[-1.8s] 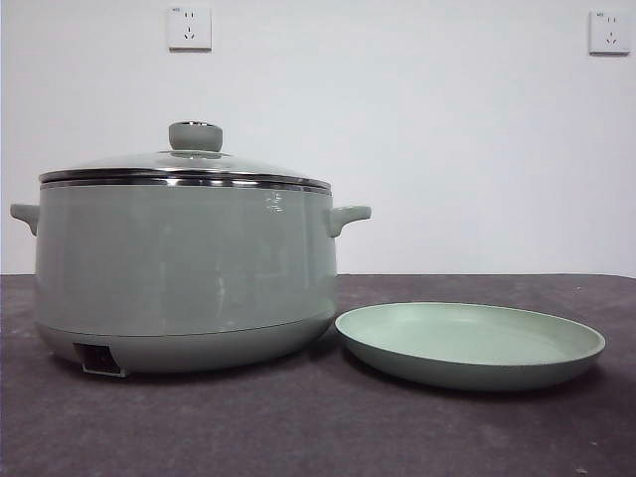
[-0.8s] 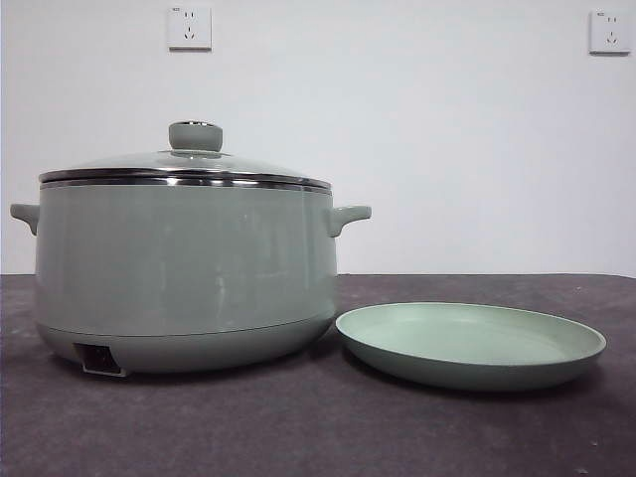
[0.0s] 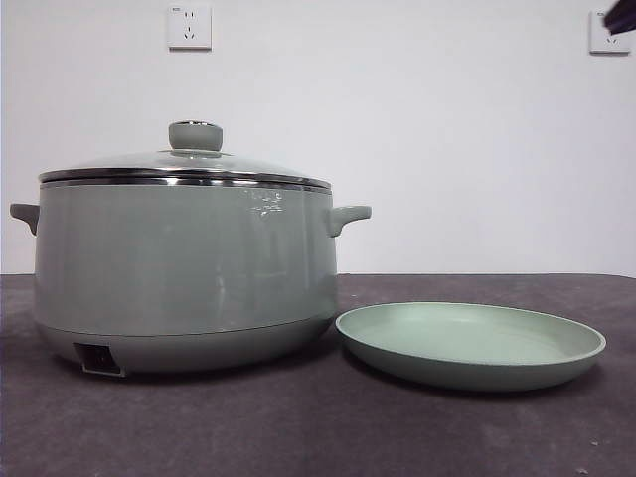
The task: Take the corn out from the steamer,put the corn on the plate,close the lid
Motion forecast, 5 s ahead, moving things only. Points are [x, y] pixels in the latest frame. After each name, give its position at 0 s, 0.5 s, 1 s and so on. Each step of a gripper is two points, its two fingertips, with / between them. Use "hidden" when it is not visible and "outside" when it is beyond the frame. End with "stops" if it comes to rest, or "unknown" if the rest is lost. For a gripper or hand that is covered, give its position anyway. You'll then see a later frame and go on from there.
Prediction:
glass lid with grey knob: [186, 163] [186, 163] [186, 163] [186, 163] [186, 163] [162, 153] [170, 84] hidden hidden hidden hidden
grey-green steamer pot: [186, 273] [186, 273] [186, 273] [186, 273] [186, 273] [172, 275] stops
left gripper: outside outside [113, 82]/[180, 38] [169, 153]/[240, 150] [189, 152]/[240, 156] [175, 135]/[219, 142] [180, 57]/[223, 62] outside outside outside outside
right gripper: [603, 21]/[610, 31] [574, 19]/[617, 72] [551, 18]/[622, 105] [551, 18]/[622, 105] [551, 18]/[622, 105] [550, 19]/[623, 106] [532, 10]/[600, 101] [434, 1]/[480, 64] [301, 0]/[338, 51] [235, 144]/[271, 165] [191, 272]/[225, 266]

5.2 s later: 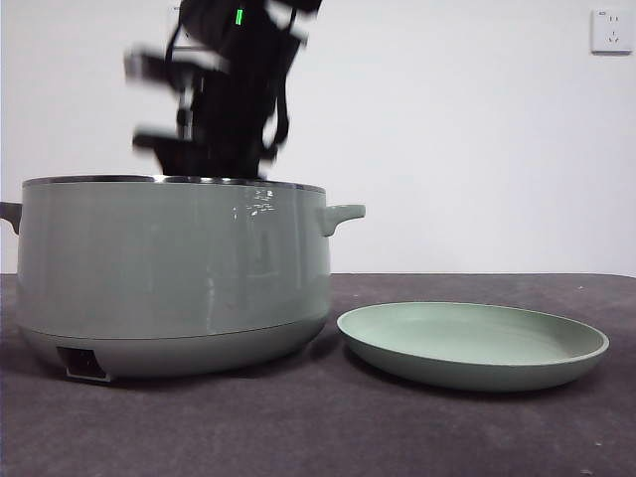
glass lid with grey knob: hidden hidden hidden hidden hidden hidden [160, 10] [165, 69] [173, 145] [172, 157] [172, 160]
yellow corn cob: hidden hidden [462, 93] [468, 278] [465, 321] [470, 328] stops
left gripper: outside outside outside outside outside outside outside [175, 39]/[219, 40] [182, 122]/[226, 124] [181, 141]/[226, 144] [181, 145]/[226, 149]
right gripper: [184, 252]/[219, 246] outside [431, 117]/[463, 108] [436, 297]/[470, 289] [431, 334]/[476, 323] [423, 283]/[510, 276] [443, 110]/[528, 118] [492, 0]/[564, 3] outside outside outside

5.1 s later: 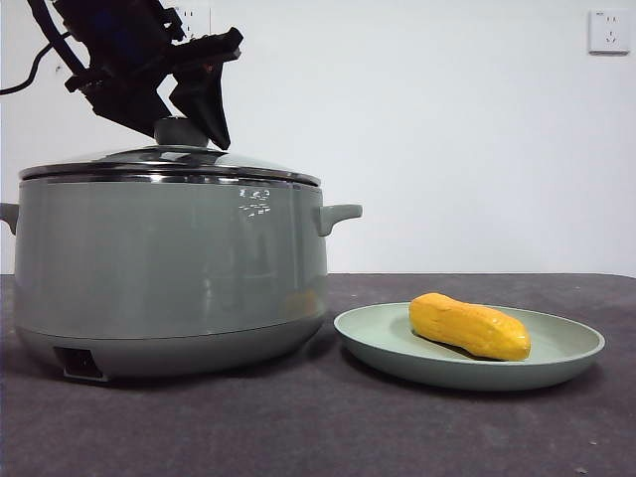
left gripper: [181, 145]/[226, 149] [156, 34]/[216, 27] outside outside [31, 14]/[84, 0] [18, 18]/[69, 0] outside outside outside outside outside

